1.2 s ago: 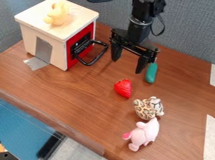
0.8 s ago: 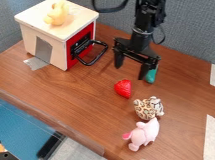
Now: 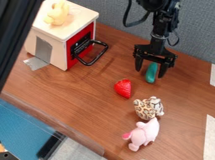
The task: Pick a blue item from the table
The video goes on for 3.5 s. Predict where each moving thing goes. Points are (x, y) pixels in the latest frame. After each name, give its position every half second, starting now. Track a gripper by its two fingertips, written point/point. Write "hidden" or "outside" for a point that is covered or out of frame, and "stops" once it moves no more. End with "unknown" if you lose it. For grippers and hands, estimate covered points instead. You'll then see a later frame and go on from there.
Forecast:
teal toy cucumber: (152, 72) (150, 72) (147, 50) (100, 59) (53, 67) (35, 73) (36, 77) (38, 81)
black robot gripper: (138, 71)/(160, 77) (140, 76)/(155, 80) (140, 57)/(152, 60) (92, 64)/(105, 69) (45, 72)/(57, 77) (25, 73)/(39, 79) (23, 70)/(41, 77) (21, 66)/(42, 75)

